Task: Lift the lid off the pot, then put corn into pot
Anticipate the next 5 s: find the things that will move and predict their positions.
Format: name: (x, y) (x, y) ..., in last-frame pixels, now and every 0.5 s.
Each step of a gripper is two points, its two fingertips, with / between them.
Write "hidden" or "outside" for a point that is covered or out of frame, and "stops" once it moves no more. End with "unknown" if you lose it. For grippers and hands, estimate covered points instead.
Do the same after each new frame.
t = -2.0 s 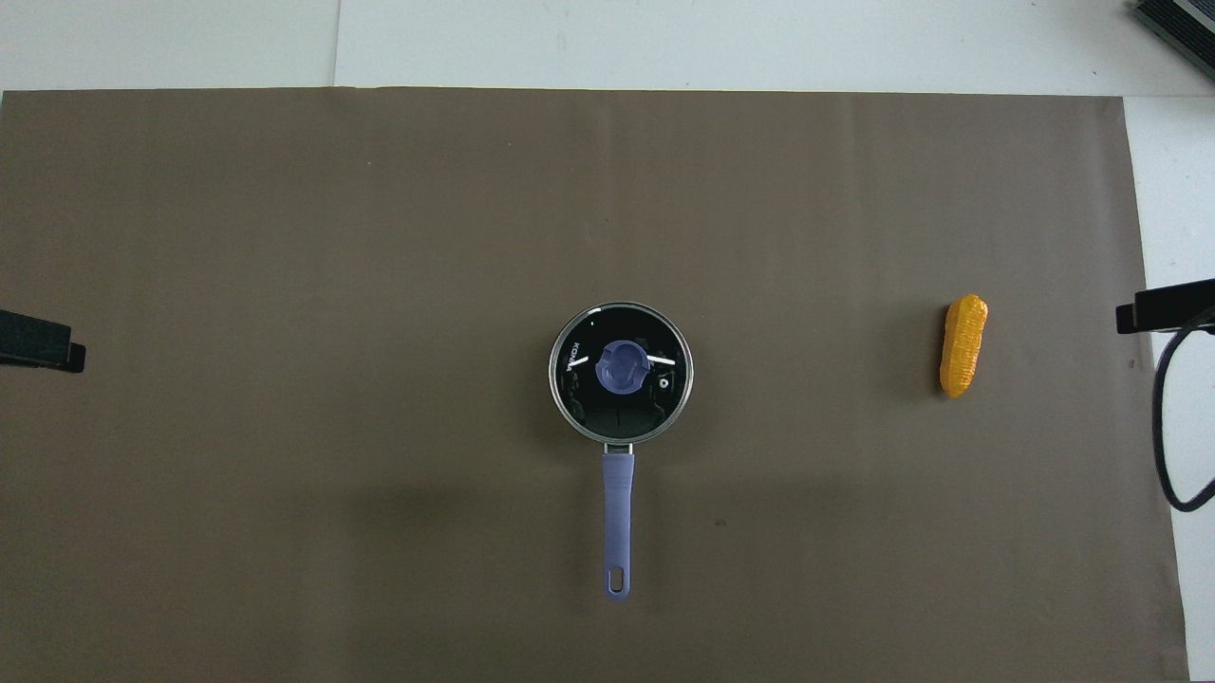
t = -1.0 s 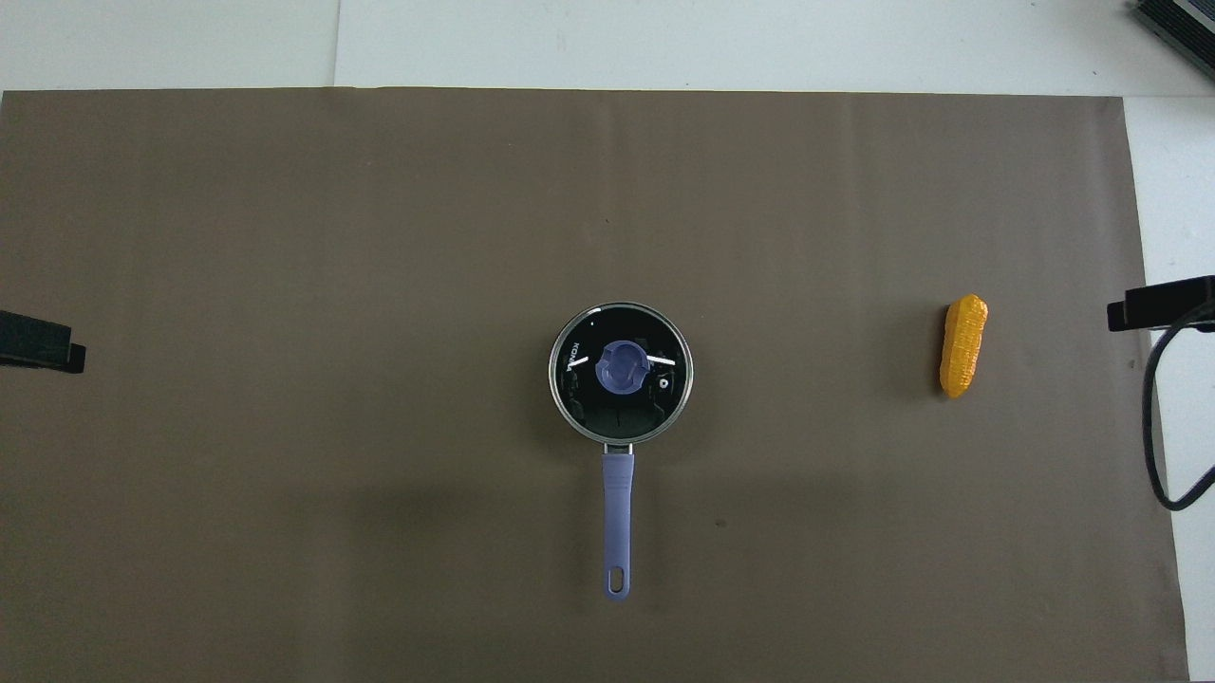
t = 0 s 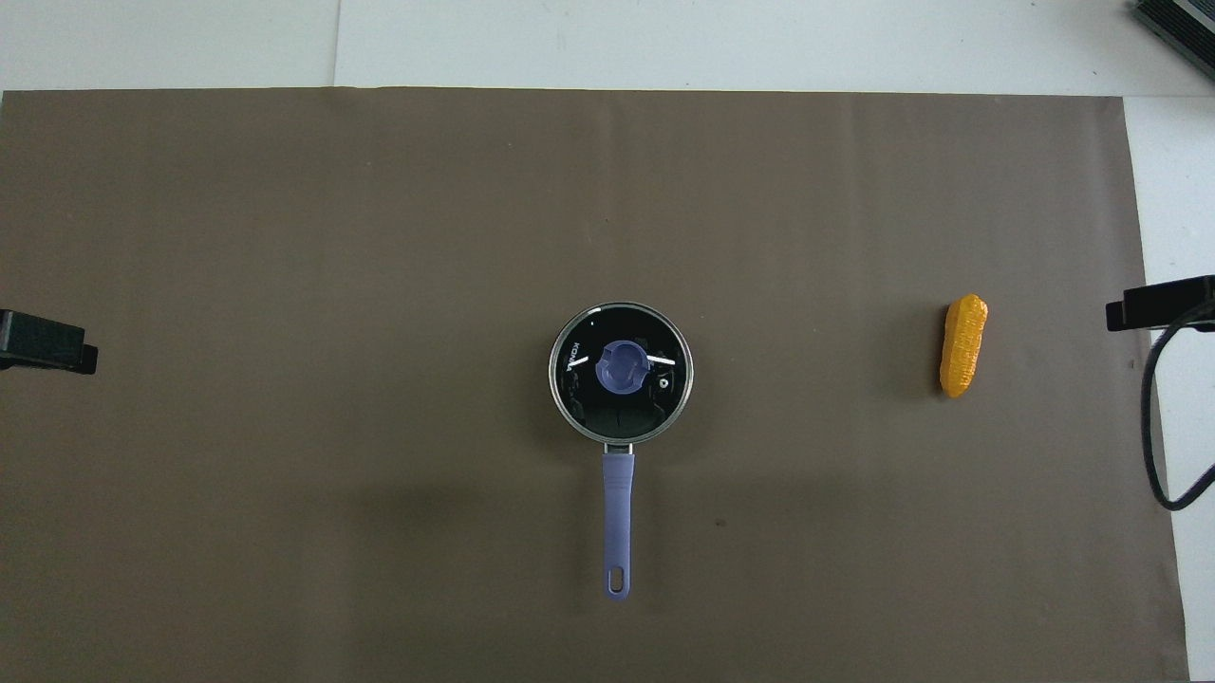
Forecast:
robot's left gripper: (97, 361)/outside (200, 361)/(96, 352) (300, 346)/(204, 338) (397, 341)/(306, 337) (492, 345)/(407, 347) (578, 353)/(499, 364) (642, 363)/(565, 377) (664, 373)/(589, 383) (665, 363)/(591, 372) (660, 361)/(587, 370) (653, 365)/(583, 374)
robot's right gripper: outside/(1120, 322) outside/(1120, 322) outside/(1120, 322) outside/(1120, 322) outside/(1127, 321) outside/(1126, 321) (1170, 297)/(1070, 296) (1065, 269)/(983, 269) (1002, 289)/(933, 287) (997, 324)/(932, 320) (983, 329)/(935, 328)

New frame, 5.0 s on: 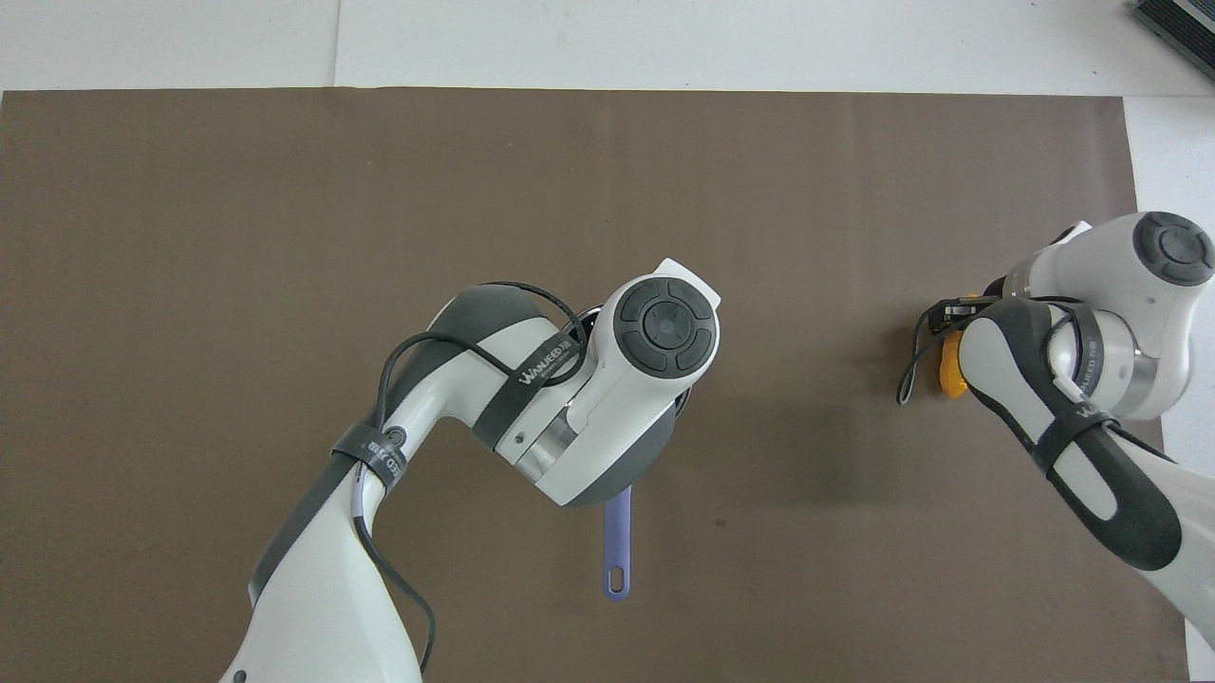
glass lid with blue knob: (621, 372) (621, 372) (621, 372) (621, 368) (610, 363) (553, 349) (449, 327) (320, 319) (274, 344) (258, 369) (262, 380)
yellow corn cob: (963, 345) (963, 336) (961, 311) (961, 311) (961, 311) (937, 306) (885, 294) (754, 307) hidden hidden hidden
robot's left gripper: (653, 365)/(583, 374) (649, 363)/(585, 372) (647, 362)/(588, 370) (642, 352)/(587, 359) (631, 352)/(600, 356) (578, 328)/(544, 331) (462, 304)/(428, 303) (335, 299)/(303, 294) (284, 331)/(254, 326) (269, 357)/(240, 353) (281, 356)/(233, 354)
robot's right gripper: (980, 329)/(937, 328) (973, 320)/(944, 321) (970, 296)/(940, 297) (970, 296)/(941, 297) (970, 296)/(941, 297) (965, 291)/(935, 293) (902, 270)/(869, 269) (769, 292)/(735, 289) (651, 317)/(618, 314) (636, 333)/(605, 332) (638, 351)/(608, 350)

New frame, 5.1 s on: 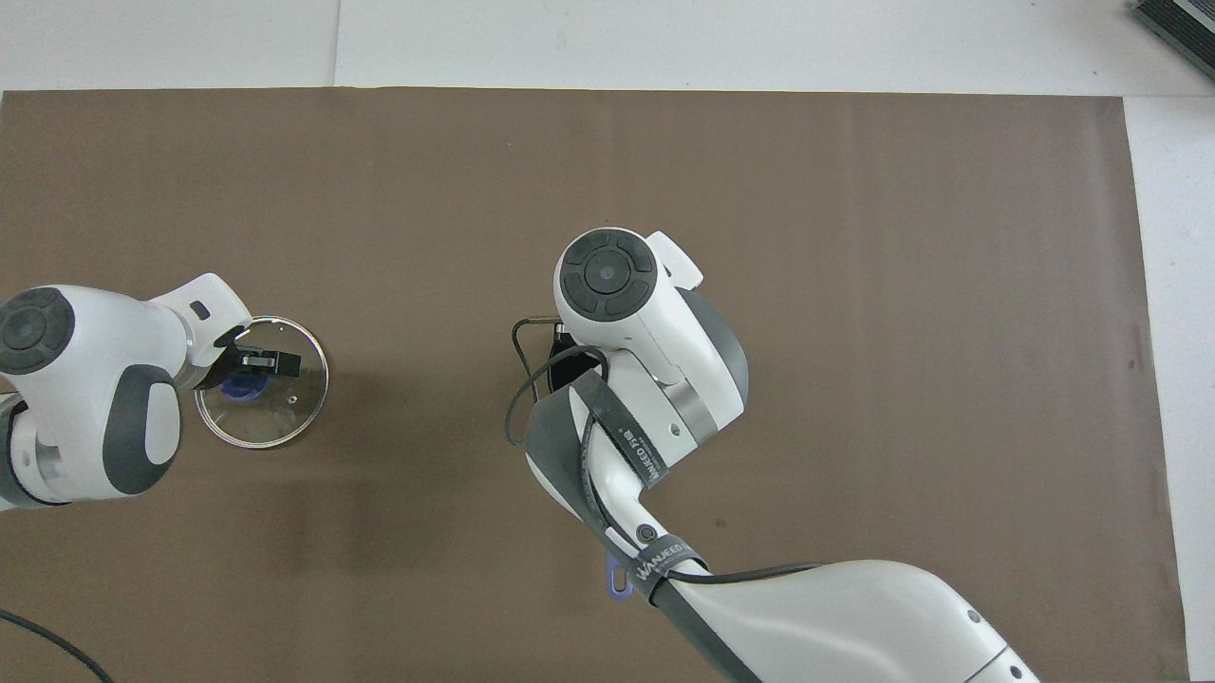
robot's left gripper: (282, 352)/(229, 351) (265, 307)/(192, 304) (218, 285)/(136, 284) (141, 292)/(41, 292) (104, 335)/outside (87, 331)/outside stops
robot's right gripper: (639, 353)/(609, 351) (631, 361)/(600, 360) (632, 364)/(602, 363) (635, 363)/(603, 362) (651, 353)/(581, 351) (692, 305)/(613, 295) (862, 249)/(773, 239) (1083, 288)/(975, 289) (1141, 323)/(1033, 324) (1167, 324)/(1060, 325) outside/(1113, 327)

